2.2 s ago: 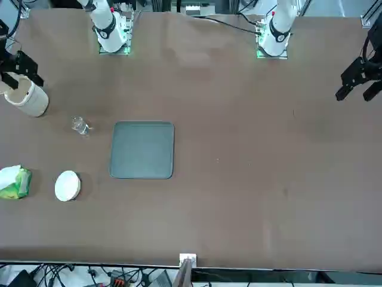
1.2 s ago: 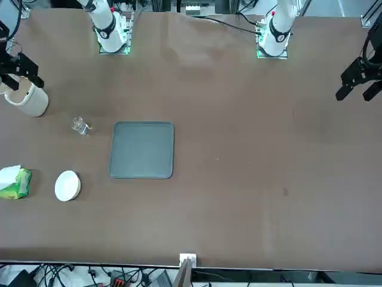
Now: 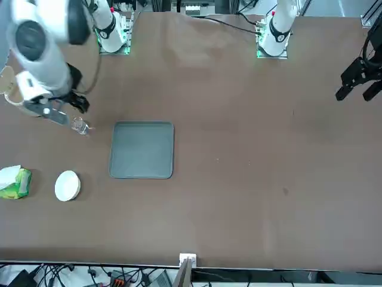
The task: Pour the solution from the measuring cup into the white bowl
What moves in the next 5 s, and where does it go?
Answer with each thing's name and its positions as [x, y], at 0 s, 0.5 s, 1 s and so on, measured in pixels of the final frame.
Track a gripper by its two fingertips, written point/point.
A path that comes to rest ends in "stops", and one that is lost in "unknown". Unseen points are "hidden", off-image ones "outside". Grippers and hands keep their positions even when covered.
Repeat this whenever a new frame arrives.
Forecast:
left gripper: [61, 105]/[85, 111] [72, 111]/[91, 122] [83, 116]/[96, 132] [85, 112]/[97, 136] [85, 111]/[94, 137] [85, 113]/[91, 138] [84, 115]/[89, 139] [83, 117]/[84, 138] [81, 118]/[80, 137] stops

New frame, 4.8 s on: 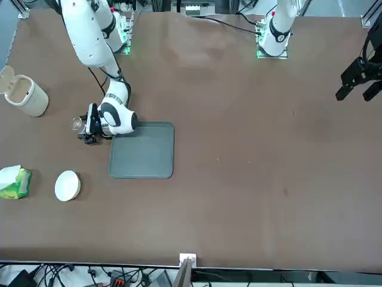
clear measuring cup: [80, 126] [80, 126] [79, 125] [79, 125] [78, 126] [75, 129] [76, 142] [76, 155] [74, 163] [71, 171] [69, 176]
left gripper: [80, 118]/[78, 136] [80, 117]/[78, 135] [79, 117]/[76, 135] [78, 117]/[75, 135] [76, 117]/[73, 135] [72, 119]/[71, 137] [73, 133]/[74, 151] [74, 146]/[76, 164] [71, 155]/[76, 172] [68, 163]/[75, 179] [64, 169]/[74, 184]

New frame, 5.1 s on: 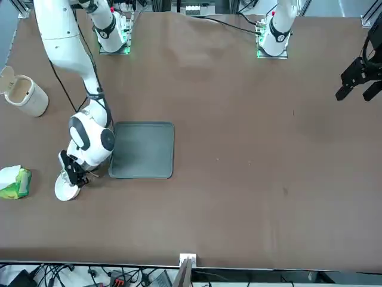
left gripper: [63, 171]/[73, 185] [64, 172]/[76, 185] [62, 173]/[76, 184] [61, 174]/[76, 183] [59, 175]/[75, 181] [58, 175]/[75, 178] [57, 175]/[73, 175] [56, 175]/[72, 173] [56, 176]/[71, 172] [56, 177]/[69, 171] [56, 179]/[68, 170]

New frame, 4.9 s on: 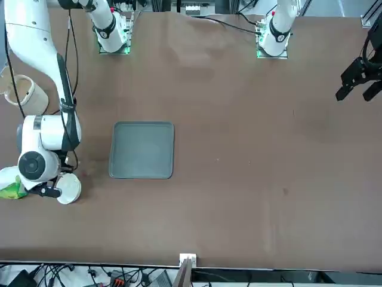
clear measuring cup: [62, 176] hidden hidden hidden hidden hidden hidden hidden [63, 133] [70, 127] [76, 120]
left gripper: [56, 178]/[68, 170] [56, 181]/[67, 171] [56, 183]/[66, 171] [57, 183]/[65, 171] [59, 184]/[65, 170] [60, 184]/[66, 170] [54, 182]/[66, 172] [44, 160]/[61, 160] [56, 127]/[72, 138] [65, 118]/[73, 132] [73, 109]/[75, 126]

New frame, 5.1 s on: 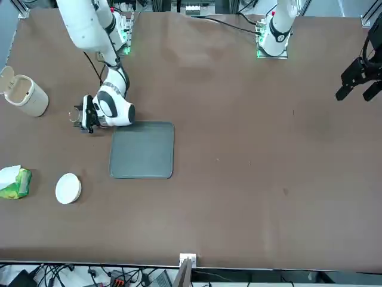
clear measuring cup: [78, 118] [76, 116] [79, 114] [81, 115] [83, 118] [84, 119] stops
left gripper: [75, 107]/[75, 125] [74, 106]/[72, 124] [76, 103]/[73, 121] [78, 106]/[76, 123] [80, 108]/[77, 126] [81, 110]/[79, 129] [82, 111]/[80, 133] [85, 109]/[89, 135] [85, 108]/[94, 134] [76, 109]/[93, 130] [64, 108]/[86, 122]

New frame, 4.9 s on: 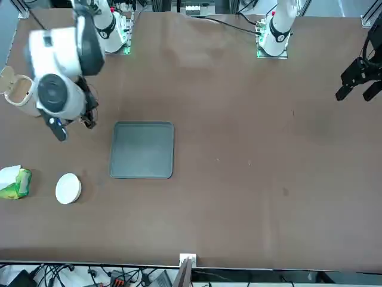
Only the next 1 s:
left gripper: [70, 110]/[91, 127] [48, 100]/[71, 109] [26, 91]/[51, 91]

